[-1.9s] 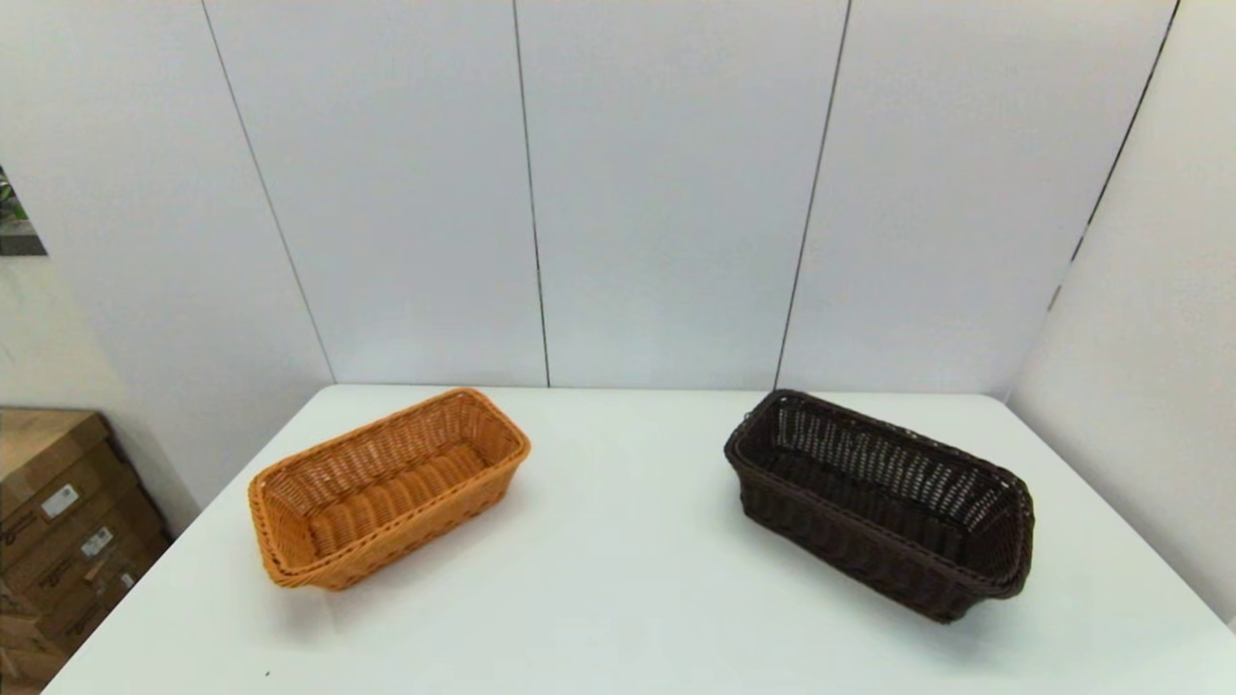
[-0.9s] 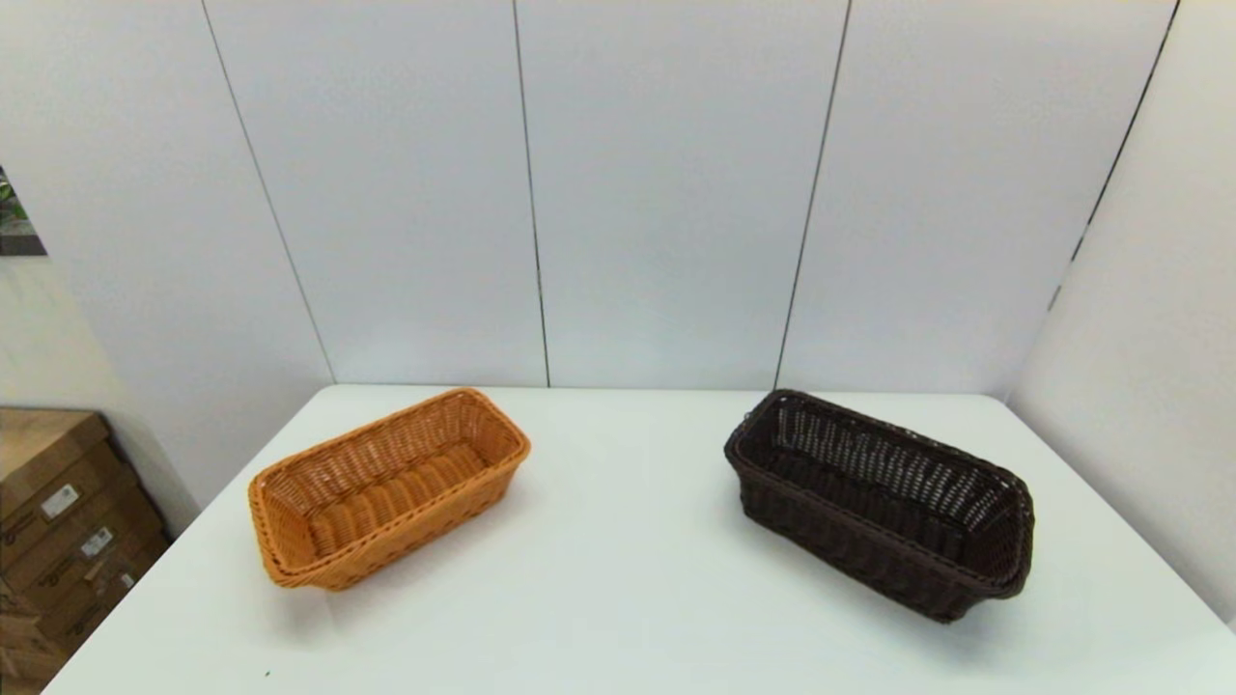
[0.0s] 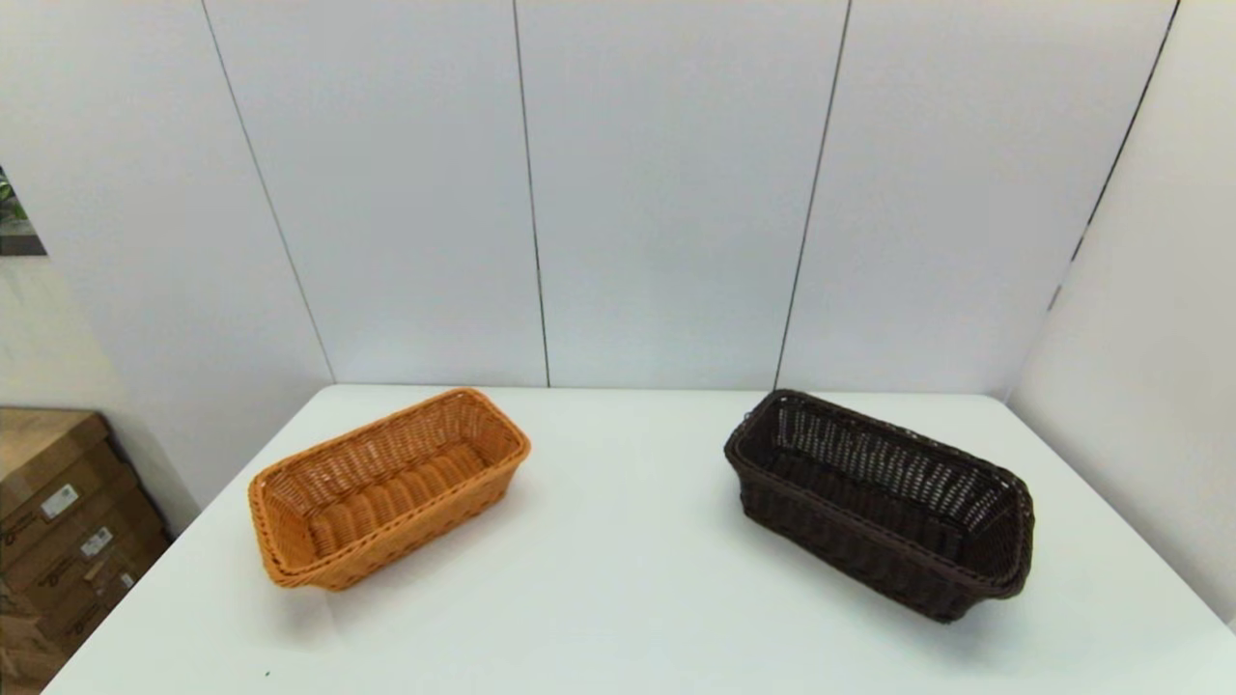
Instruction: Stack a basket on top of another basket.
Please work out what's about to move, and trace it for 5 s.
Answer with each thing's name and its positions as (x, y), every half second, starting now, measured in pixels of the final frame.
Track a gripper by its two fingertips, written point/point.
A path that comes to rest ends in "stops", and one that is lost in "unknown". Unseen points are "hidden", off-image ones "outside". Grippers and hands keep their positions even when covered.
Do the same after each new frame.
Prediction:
robot's left gripper: outside outside outside/(140, 551) (105, 542)/(235, 497) (163, 587)/(276, 527) (205, 589)/(306, 533) (243, 581)/(335, 525) (249, 606)/(340, 546) (242, 593)/(331, 534) (256, 587)/(340, 529) (258, 593)/(343, 535)

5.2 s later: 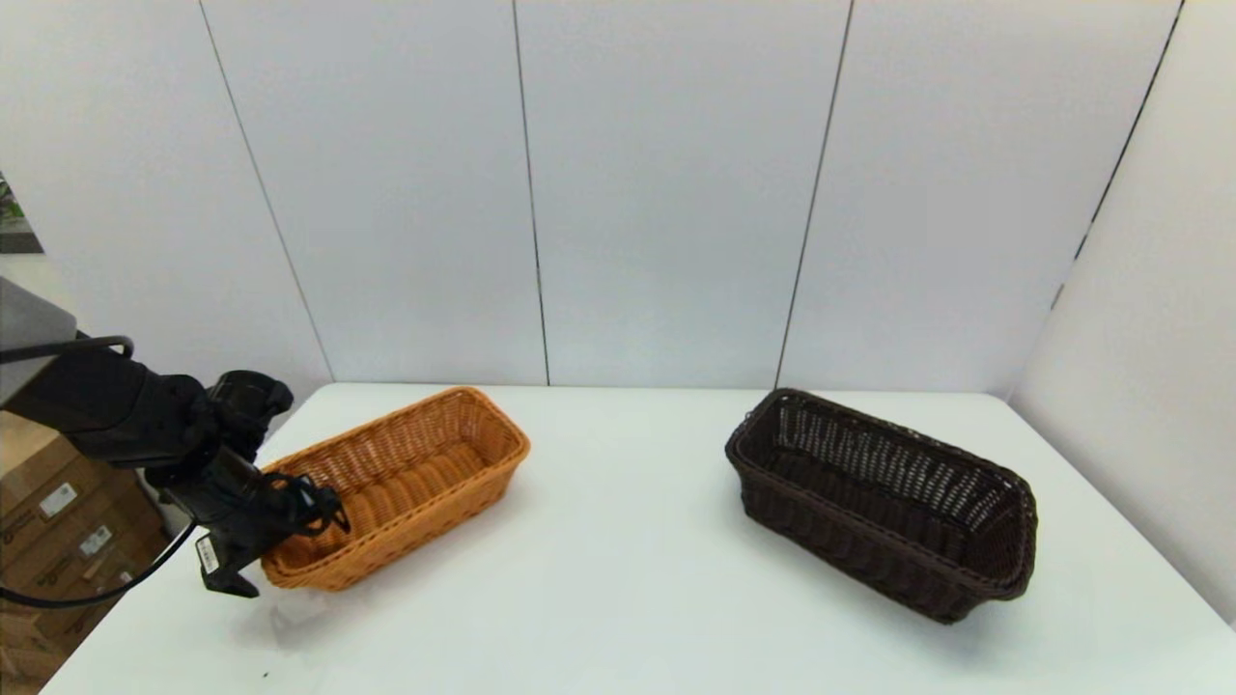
orange wicker basket: (390, 488) (392, 488) (424, 491) (459, 494) (496, 499) (552, 525) (601, 546) (607, 547) (613, 549) (621, 556) (624, 564)
robot's left gripper: (263, 590)/(346, 531) (293, 568)/(333, 539) (308, 556)/(319, 548) (337, 531)/(347, 523) (377, 553)/(388, 548) (438, 569)/(448, 565) (478, 573)/(488, 571) (486, 574)/(496, 571) (491, 576)/(501, 573) (497, 577)/(507, 574) (497, 586)/(508, 584)

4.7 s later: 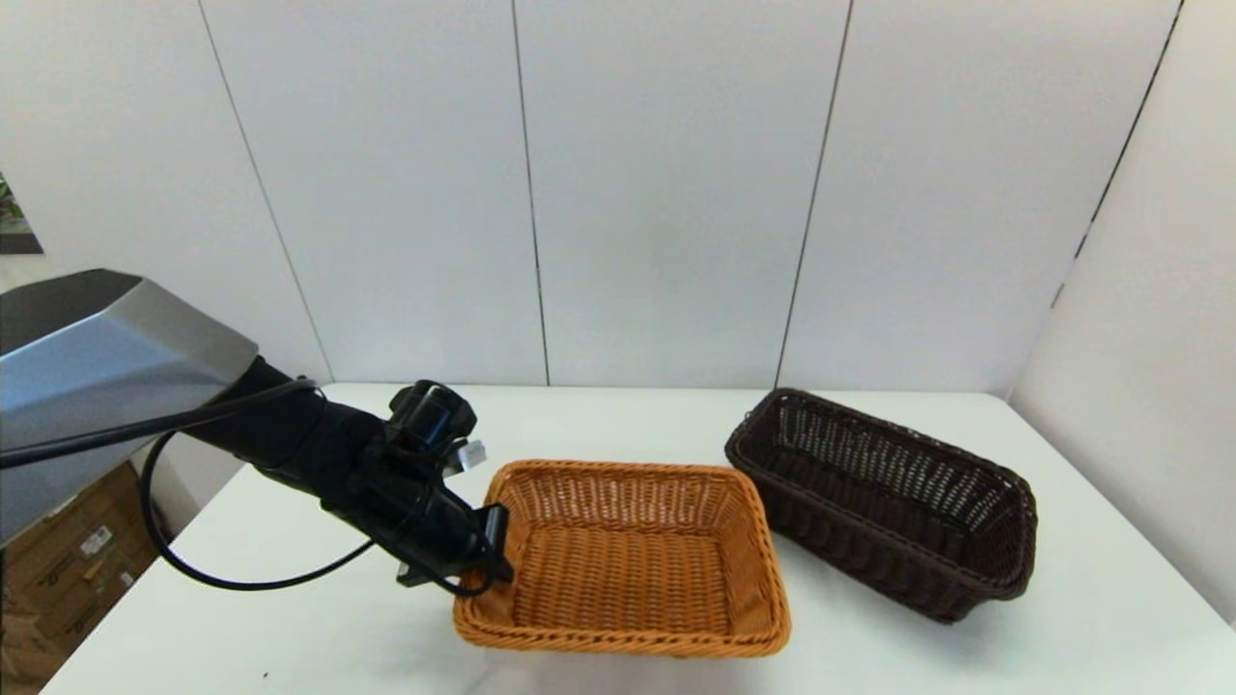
robot's left gripper: (499, 581)/(510, 578) (498, 587)/(509, 586) (497, 590)/(507, 588) (485, 594)/(520, 587) (471, 578)/(534, 565) (397, 516)/(481, 504) (236, 540)/(340, 546) (31, 596)/(161, 624) outside outside outside

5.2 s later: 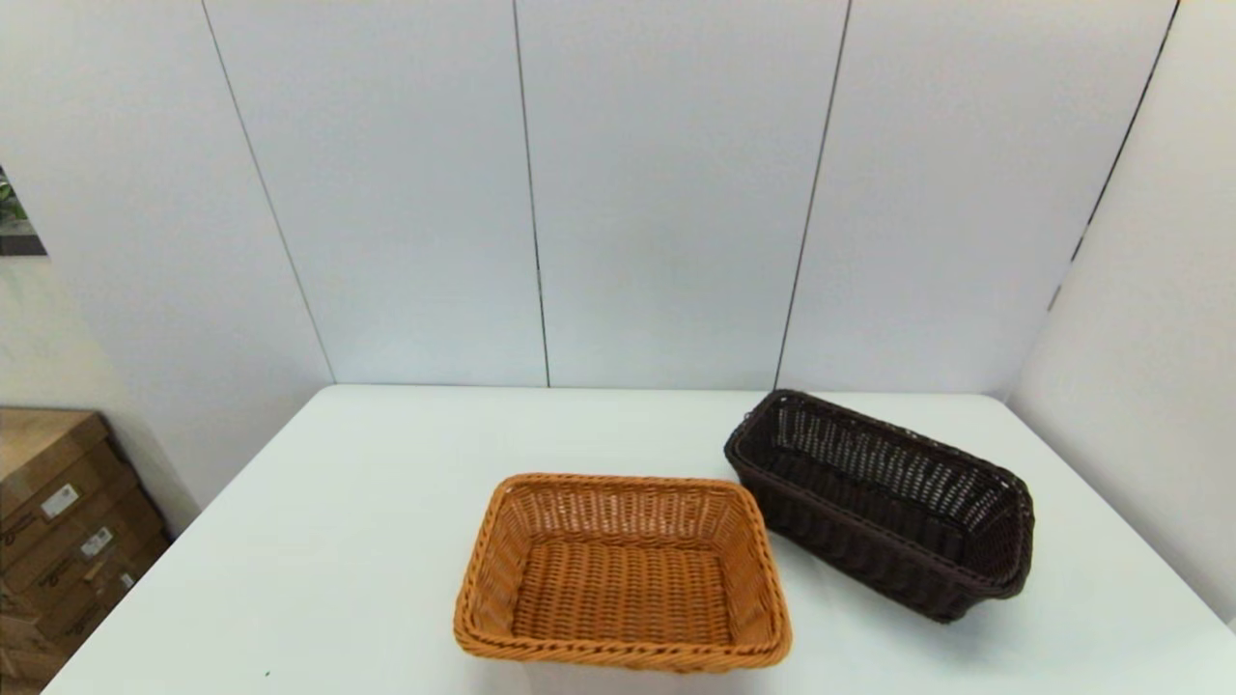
robot's right gripper: outside outside outside outside outside outside outside outside (1200, 448)/outside (1038, 427)/(1152, 438) (996, 503)/(1105, 532)

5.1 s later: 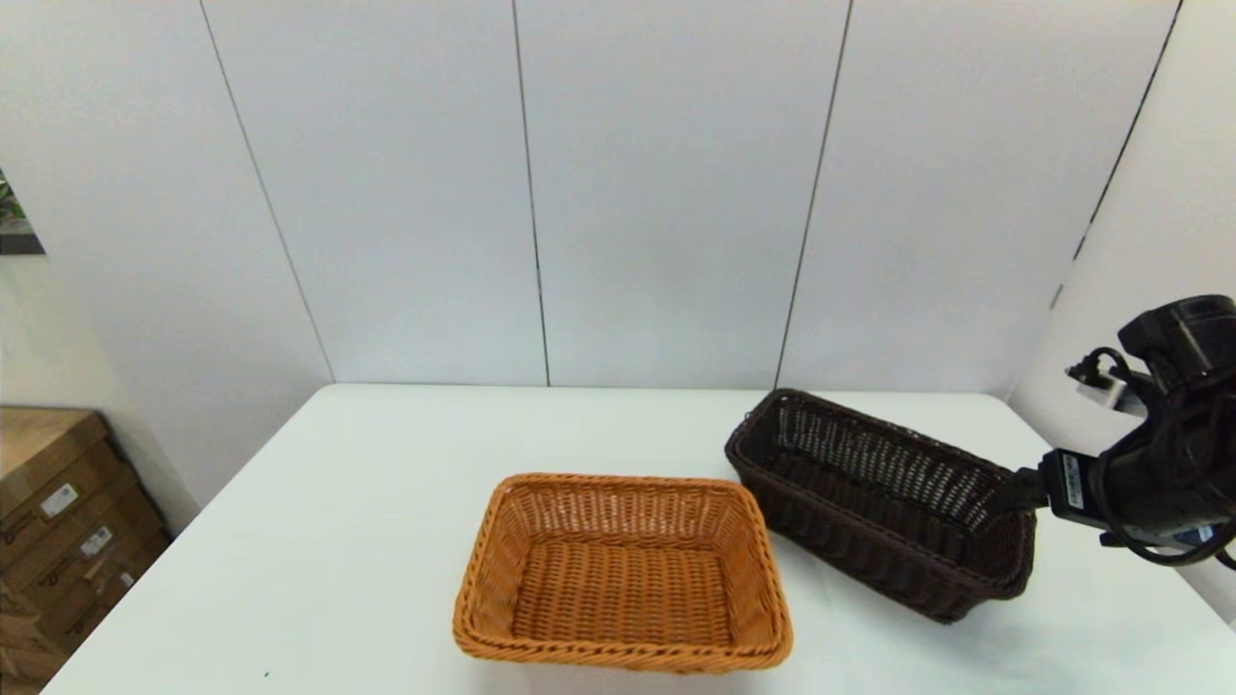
dark brown wicker basket: (881, 504) (881, 504) (881, 504) (881, 504) (881, 504) (879, 503) (881, 494) (908, 469) (935, 439) (916, 458) (849, 538)
robot's right gripper: (993, 510)/(1102, 540) (959, 507)/(1059, 536) (932, 513)/(1024, 540) (941, 520)/(1034, 551) (943, 525)/(1036, 559) (972, 534)/(1015, 550) (986, 533)/(1006, 541) (1020, 474)/(1040, 483) (1056, 436)/(1077, 446) (1023, 446)/(1042, 459) (949, 505)/(968, 515)

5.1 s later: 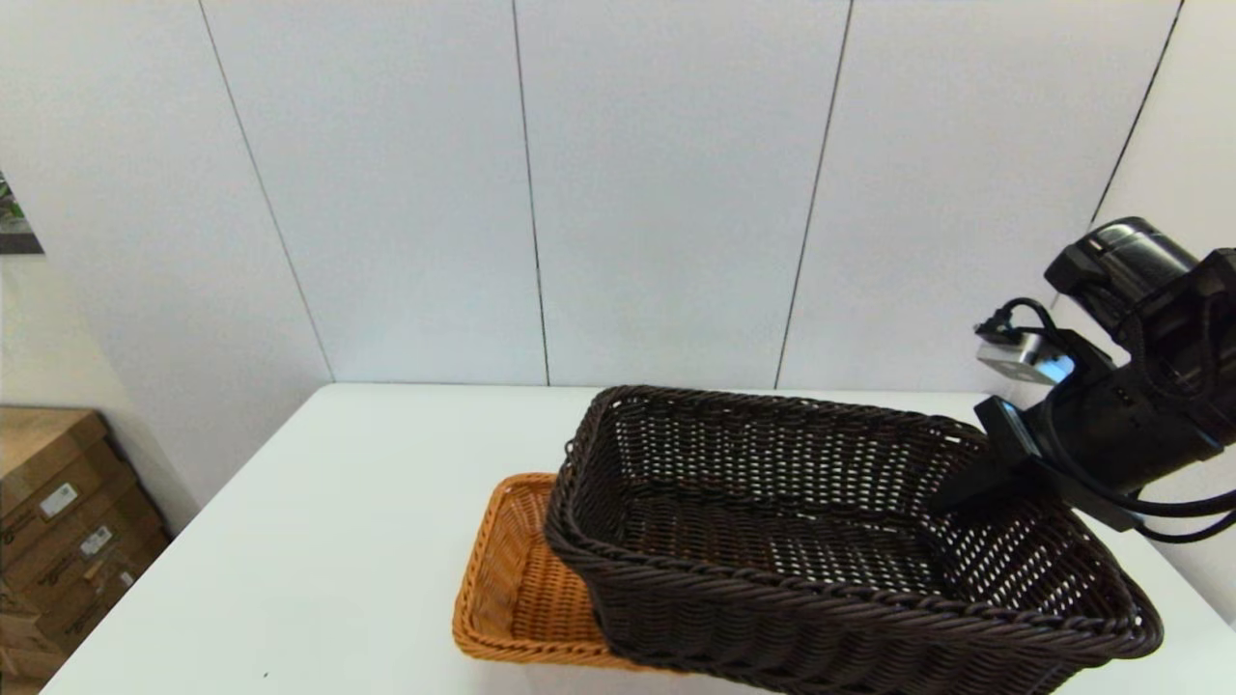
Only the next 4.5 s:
dark brown wicker basket: (840, 548) (759, 541) (710, 528) (664, 514) (623, 503) (617, 507) (610, 512) (606, 511) (609, 508) (616, 508)
robot's right gripper: (939, 510)/(958, 519) (862, 495)/(879, 502) (784, 467)/(800, 475) (747, 468)/(763, 475) (740, 469)/(756, 475) (737, 472)/(752, 478) (726, 477)/(742, 483) (719, 479)/(735, 484) (719, 474)/(734, 479) (729, 475)/(744, 481)

